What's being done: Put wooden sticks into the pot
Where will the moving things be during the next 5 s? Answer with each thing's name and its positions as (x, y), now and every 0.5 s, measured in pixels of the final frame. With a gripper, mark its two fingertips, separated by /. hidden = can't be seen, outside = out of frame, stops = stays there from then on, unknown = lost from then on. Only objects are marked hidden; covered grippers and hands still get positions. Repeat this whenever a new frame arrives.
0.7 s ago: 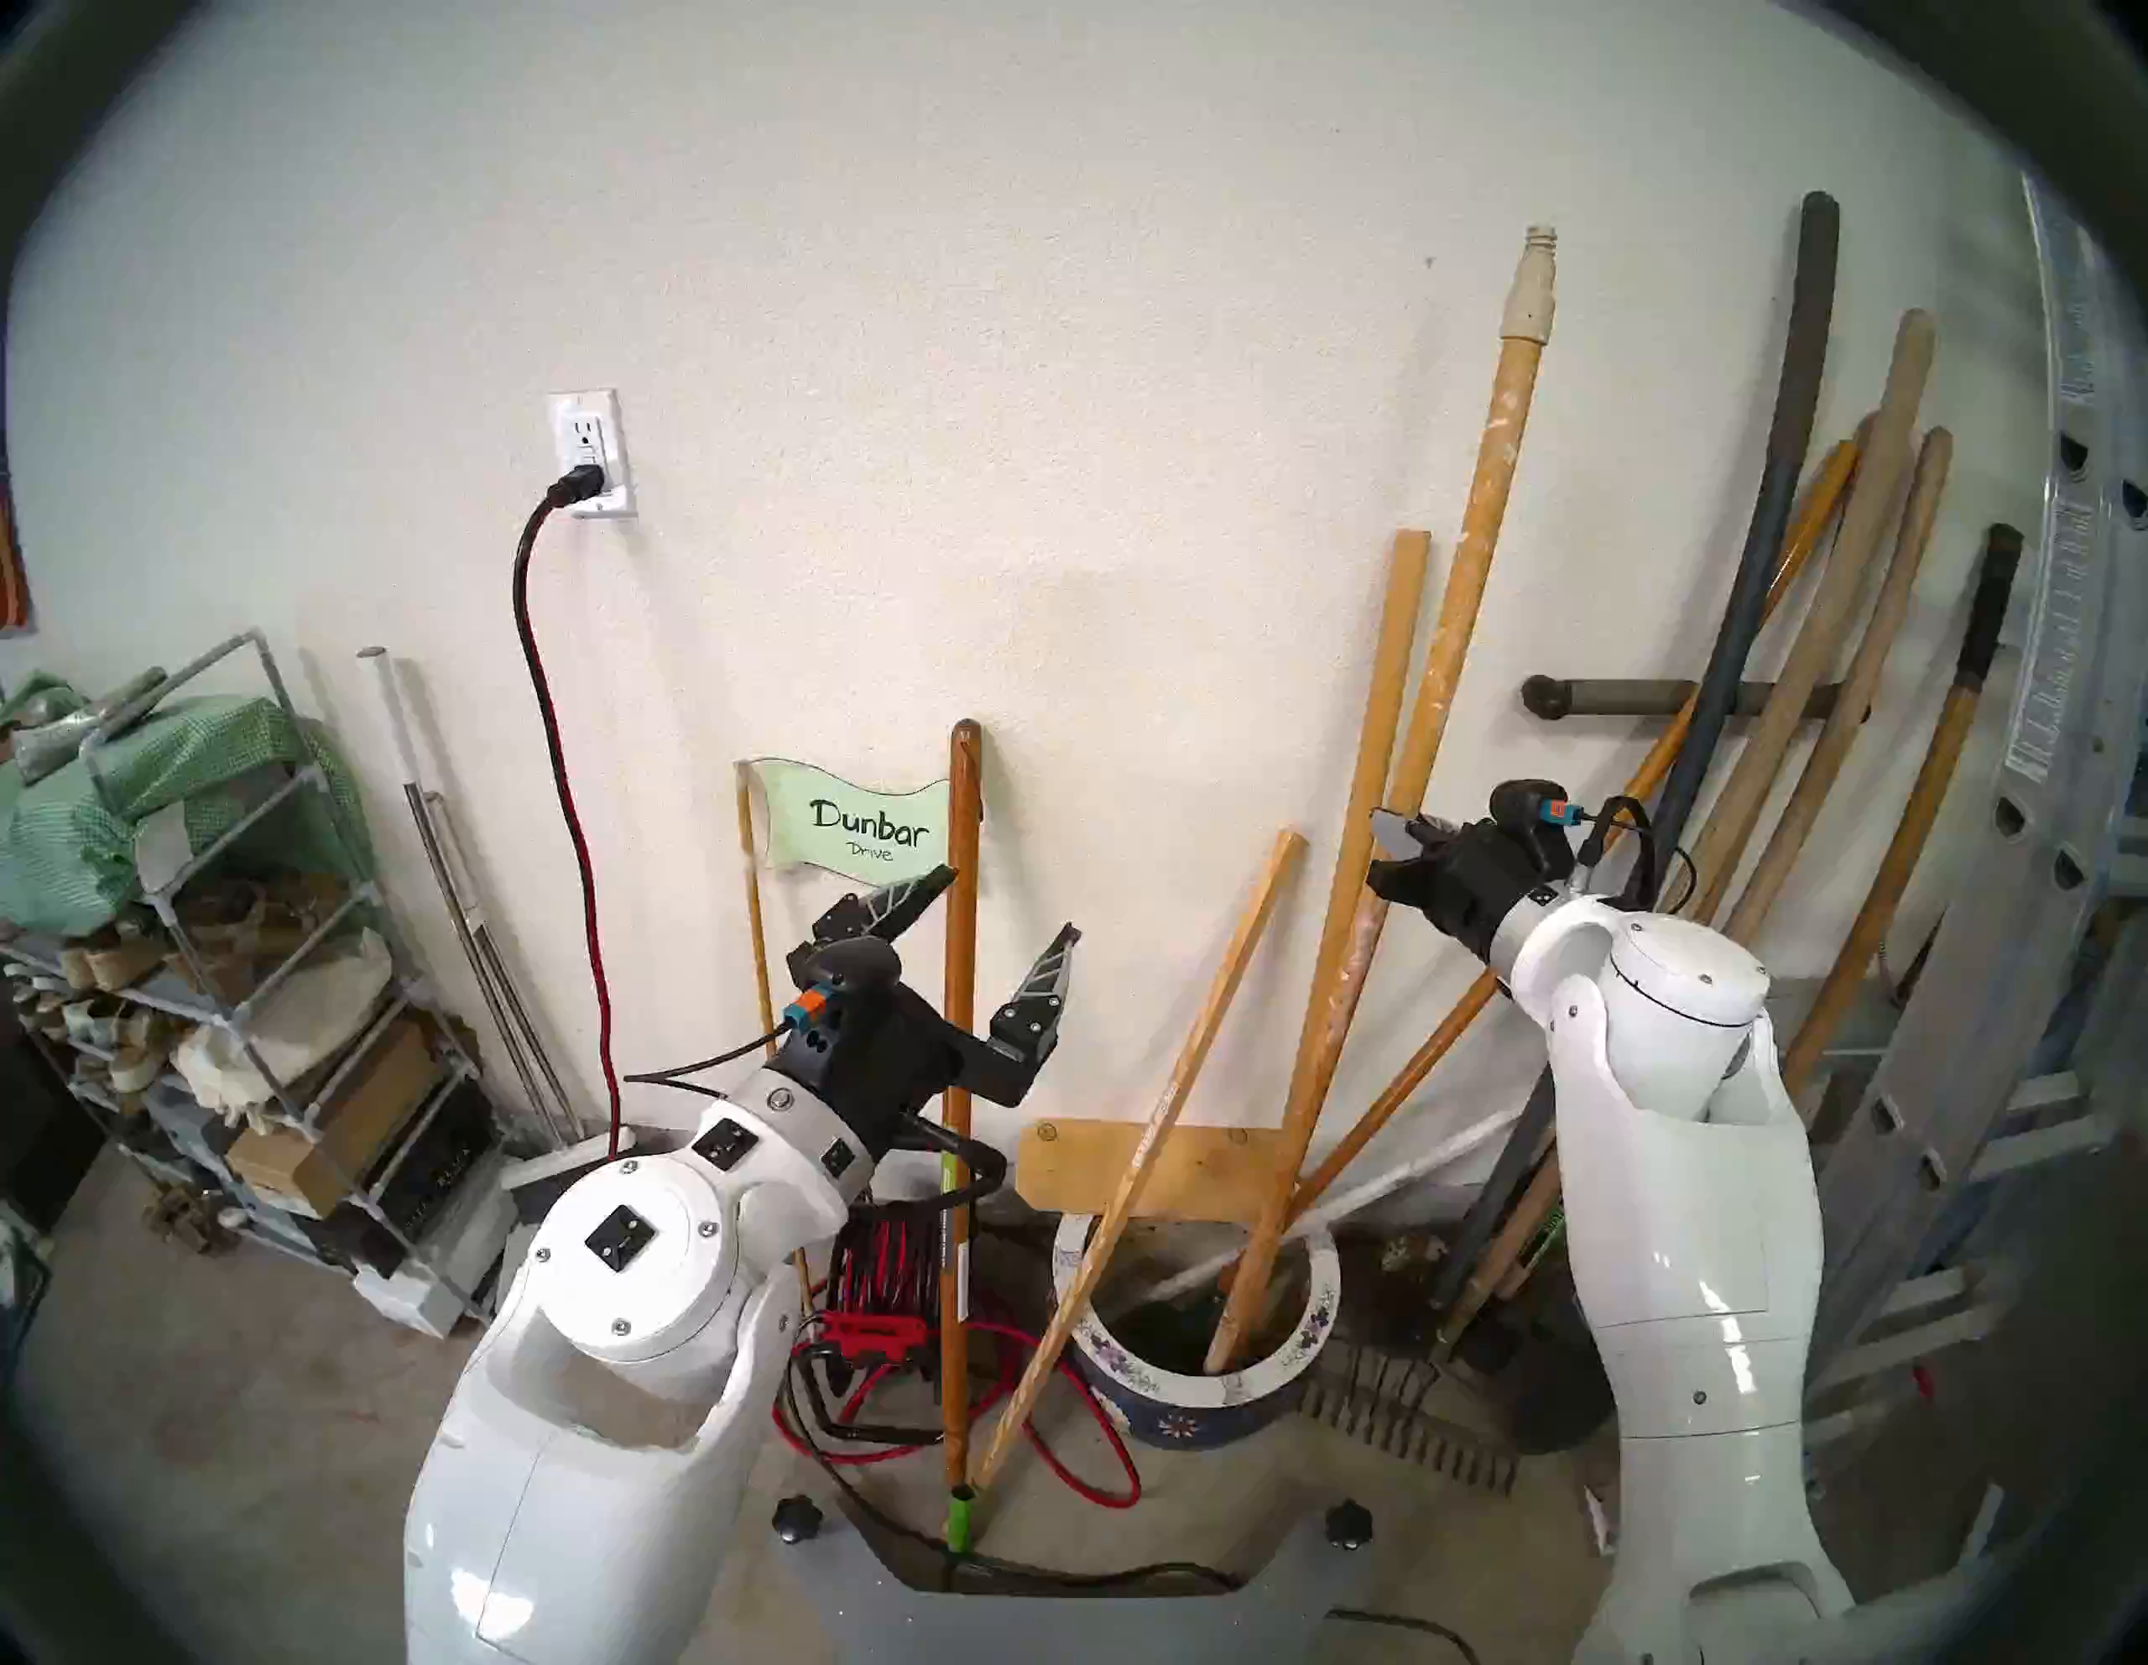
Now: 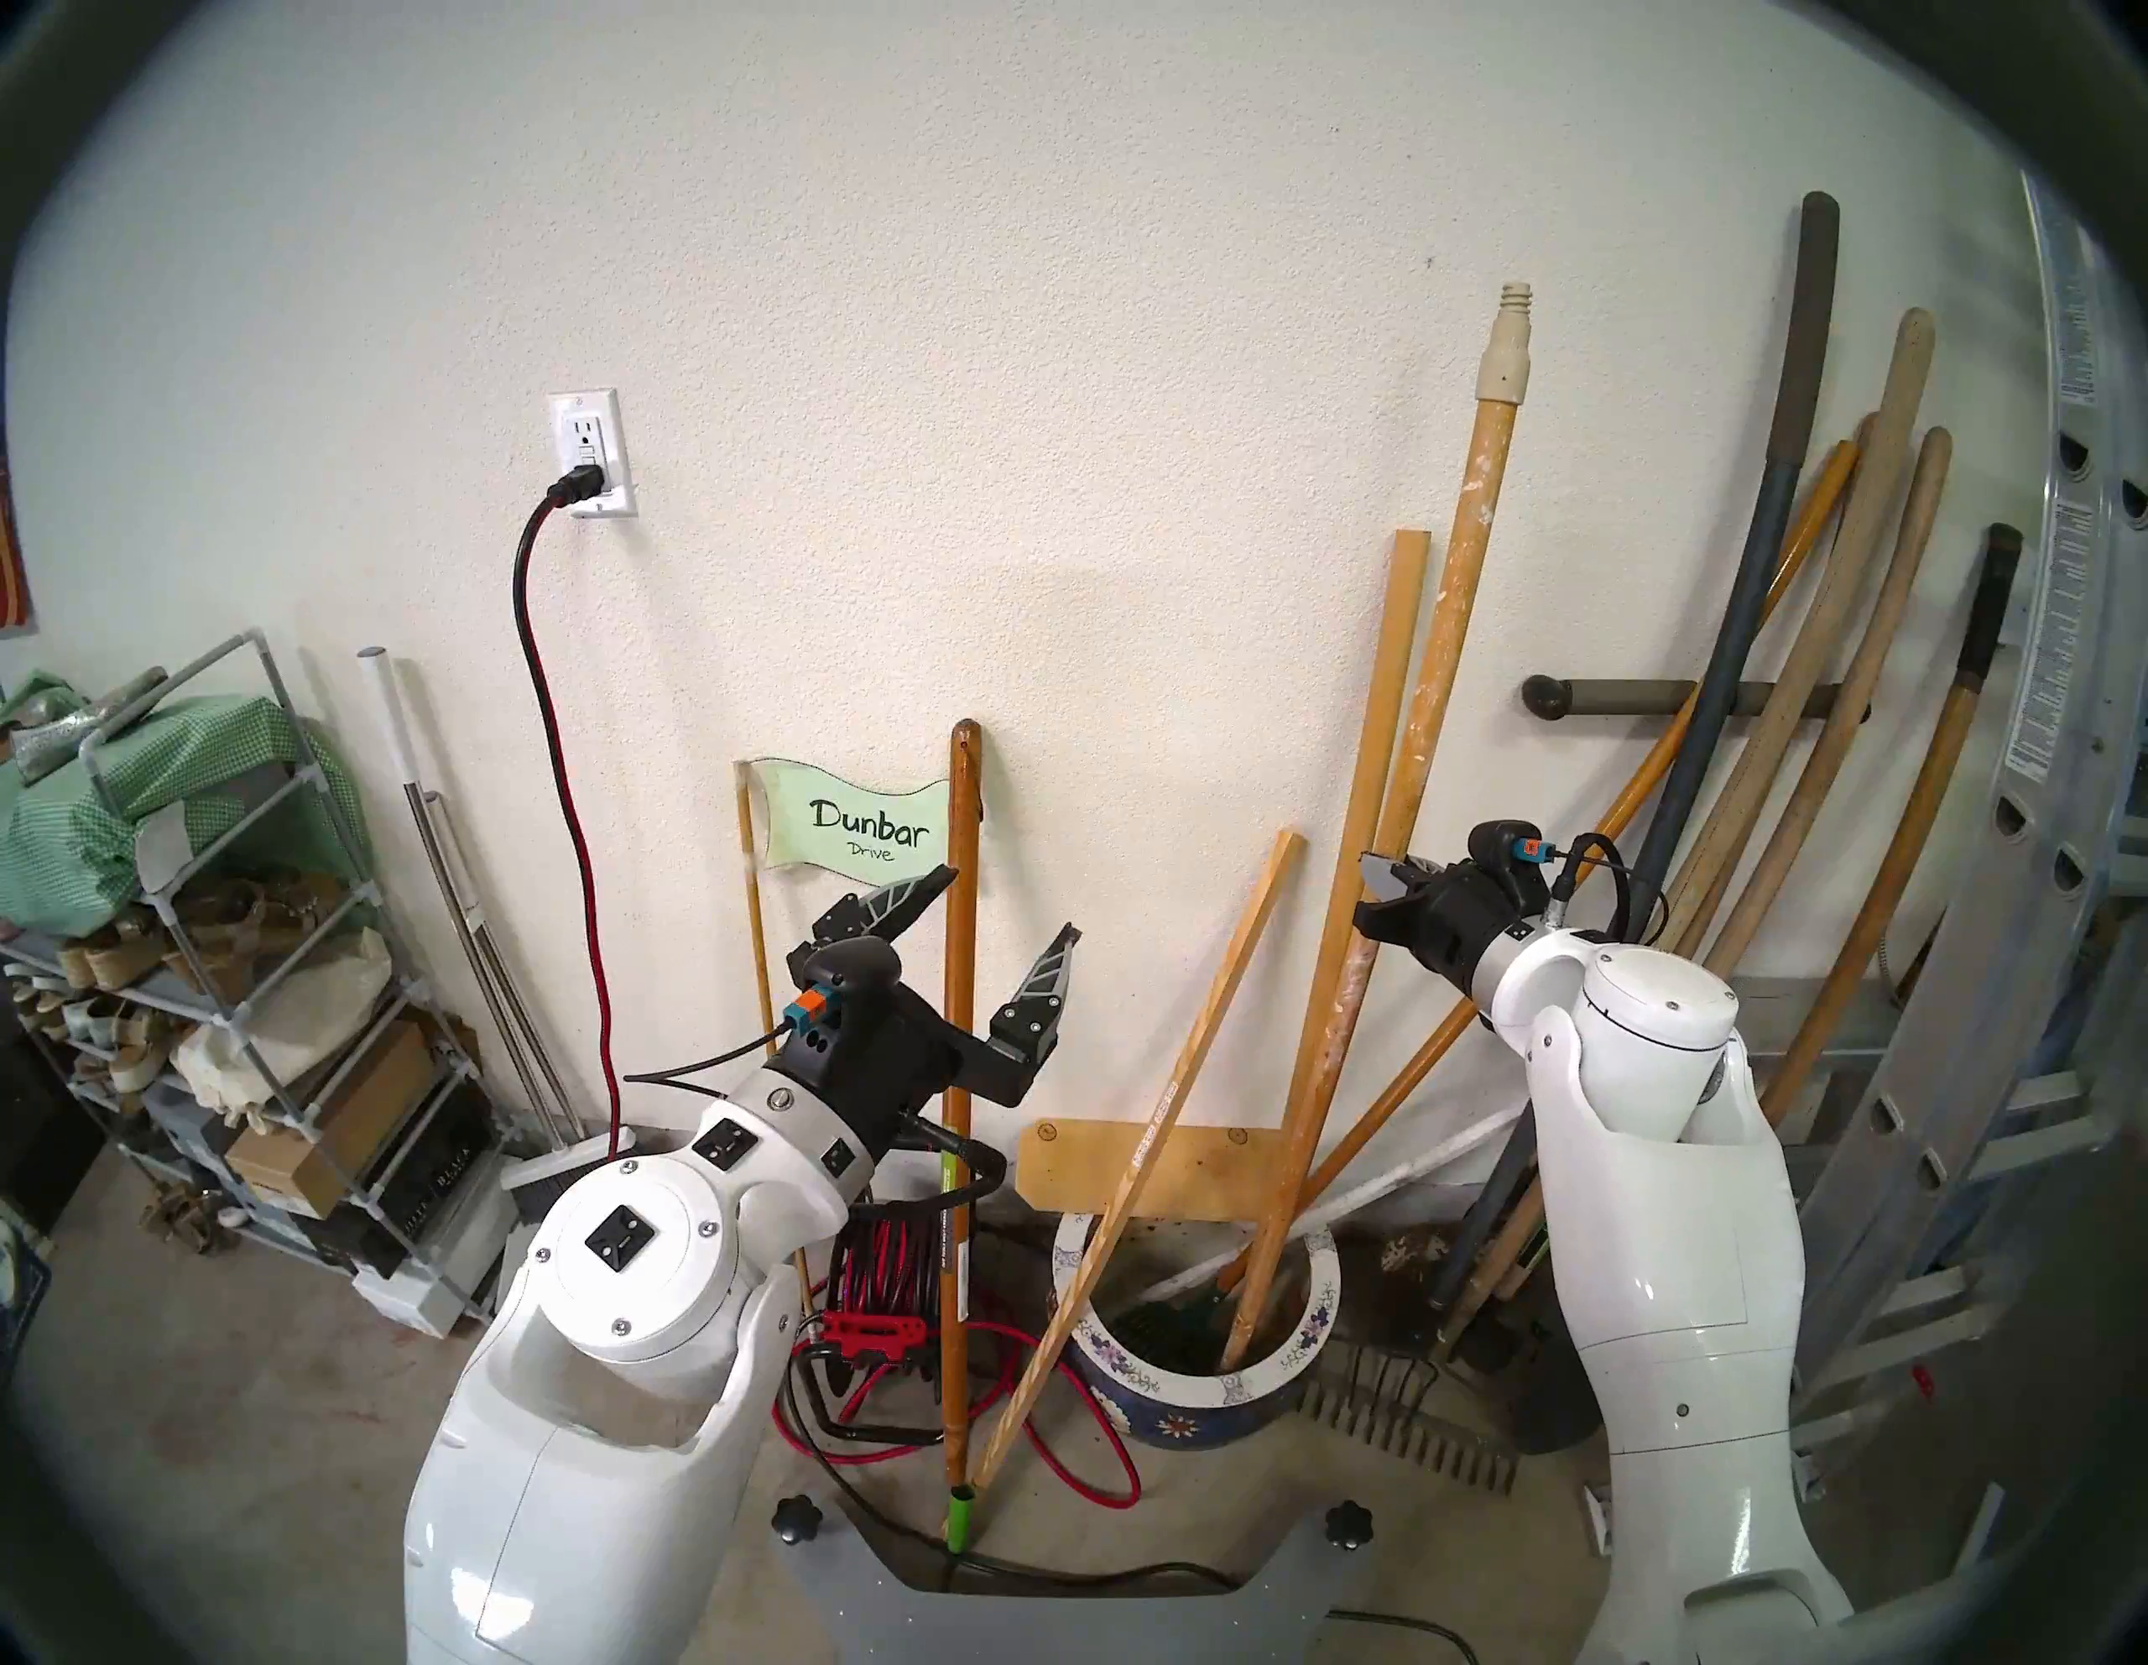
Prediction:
paint-speckled wooden stick with threaded tip: (1393, 839) (1391, 877) (1388, 902) (1371, 905) (1340, 902) (1319, 900) (1302, 900) (1289, 901) stops
robot's right gripper: (1378, 853)/(1365, 854) (1370, 906)/(1358, 906) (1368, 933)/(1355, 933) (1359, 923)/(1347, 923) (1330, 901)/(1319, 901) (1310, 882)/(1299, 882) (1298, 868)/(1287, 868) (1291, 858)/(1280, 858) (1285, 860)/(1274, 859) (1288, 862)/(1270, 860) (1289, 879)/(1265, 877)

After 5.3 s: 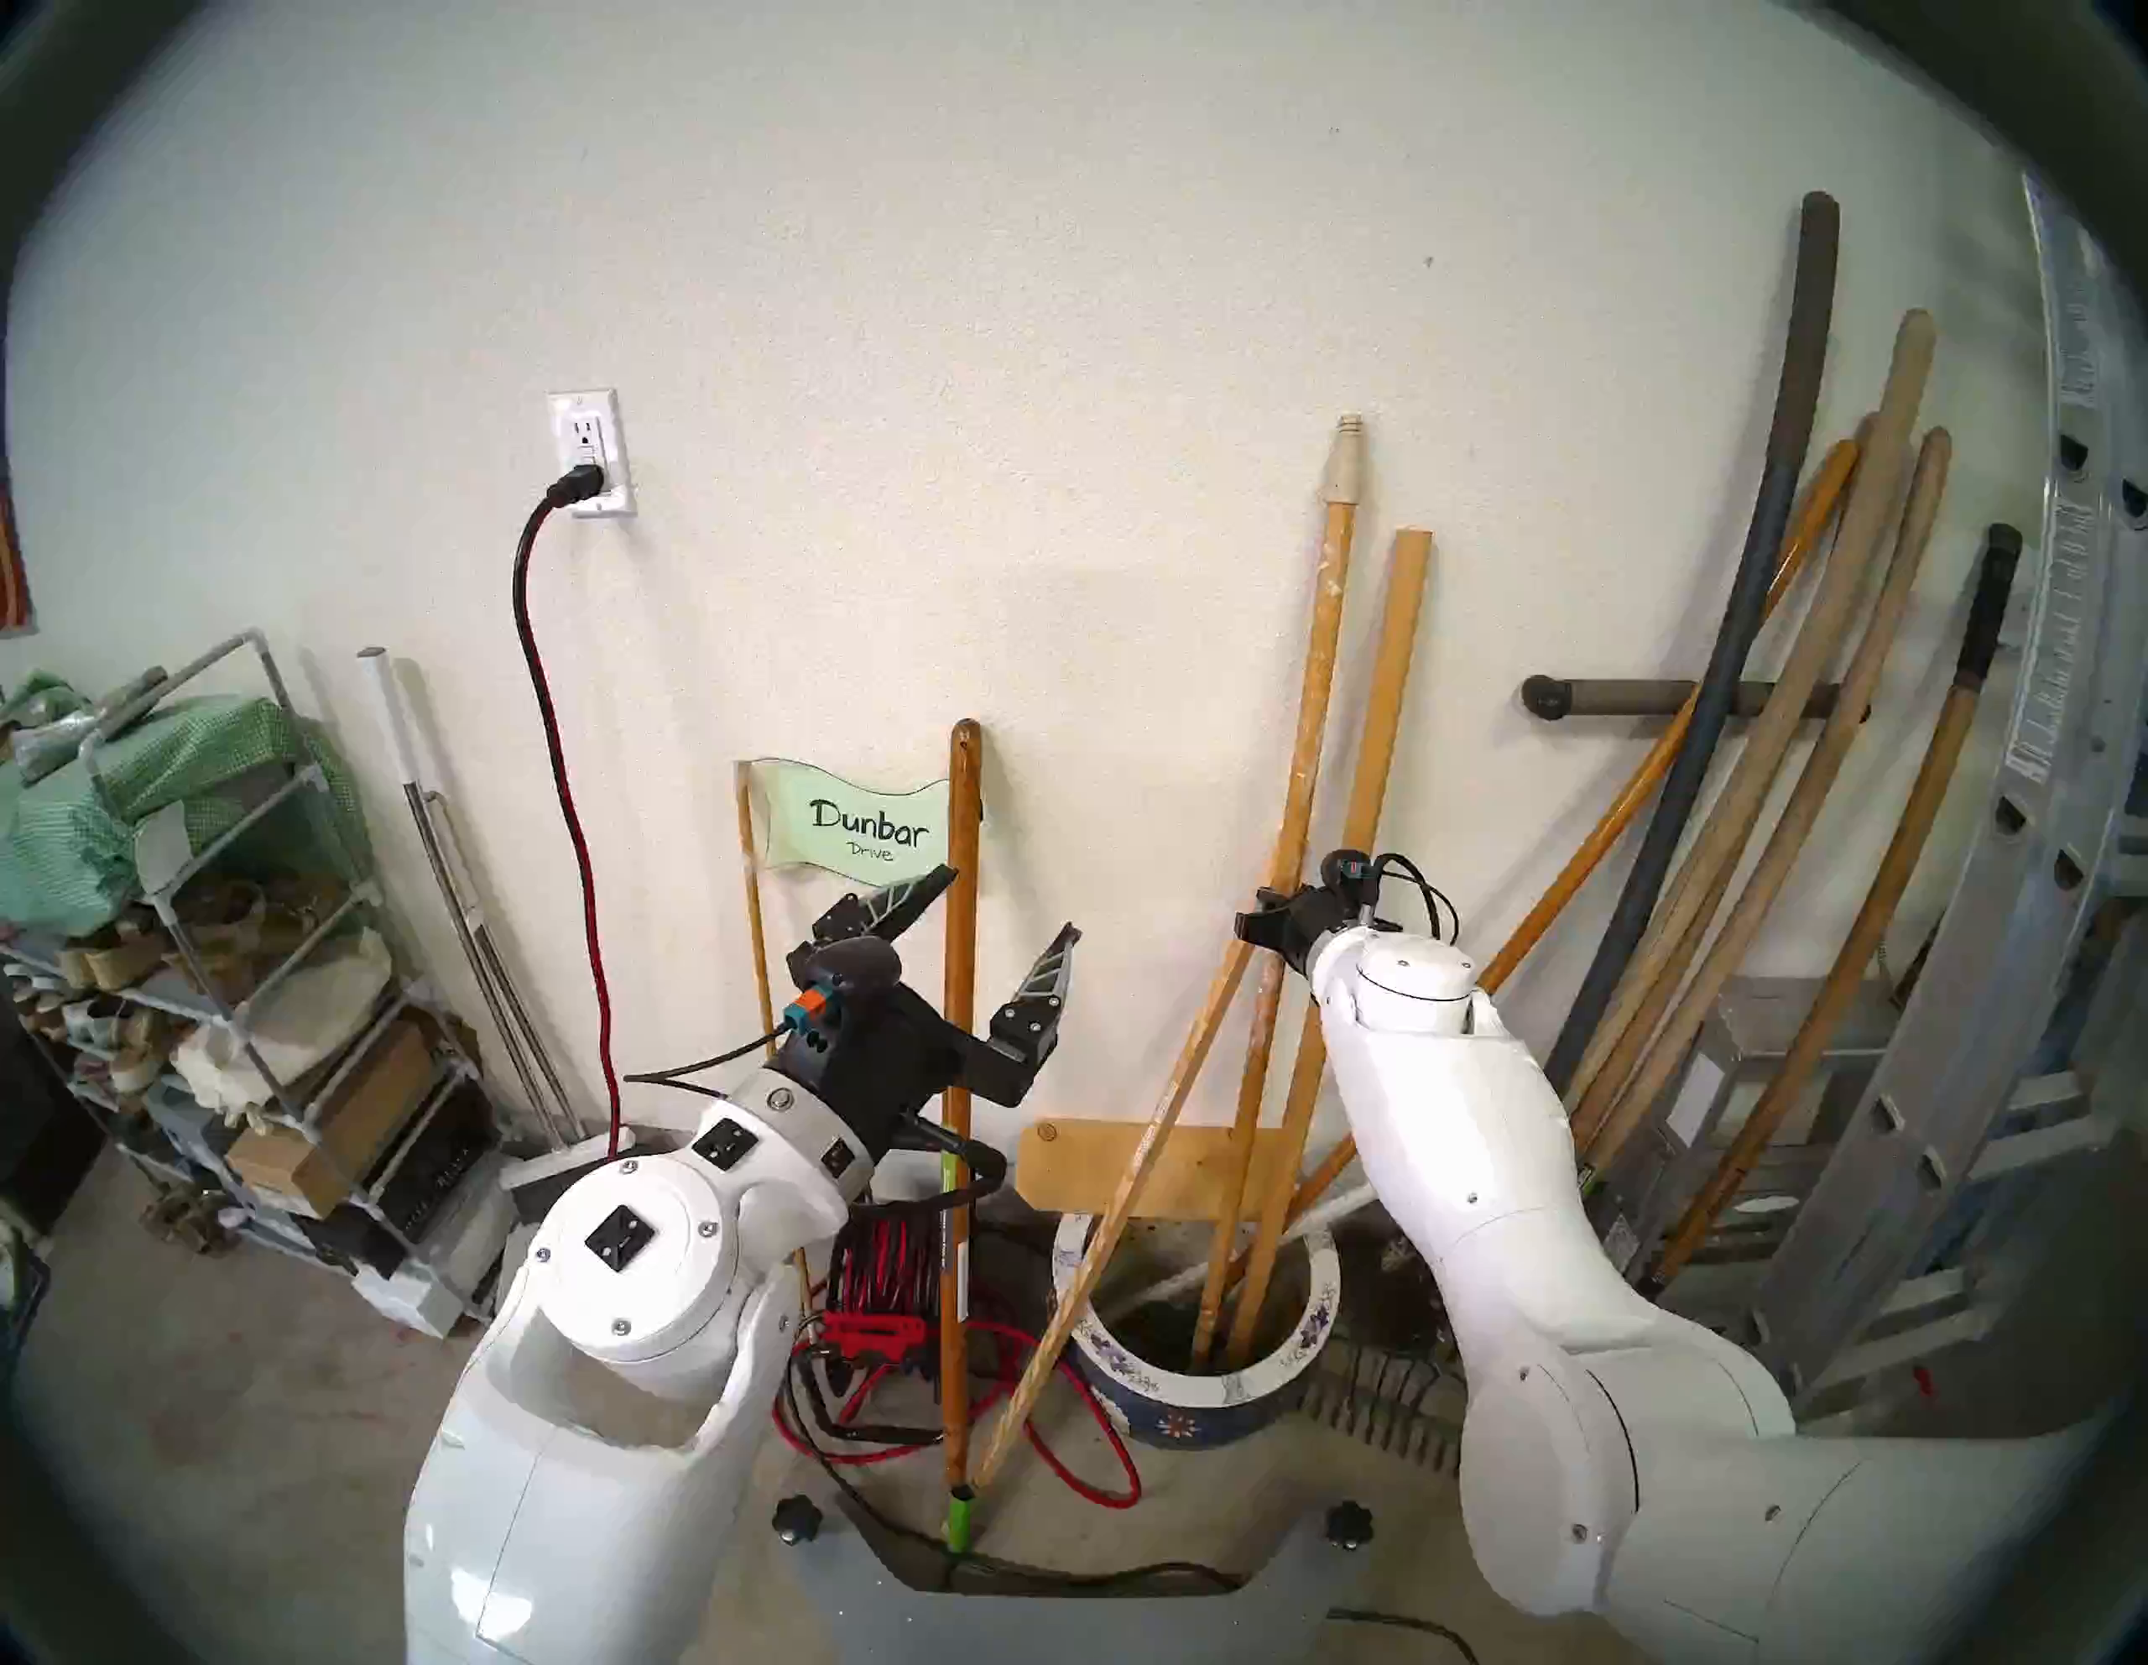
robot's right gripper: (1295, 891)/(1263, 889) (1321, 867)/(1266, 861) (1340, 829)/(1281, 824) (1380, 800)/(1315, 793) (1399, 838)/(1331, 832) (1421, 890)/(1347, 885) (1434, 935)/(1359, 929) stops

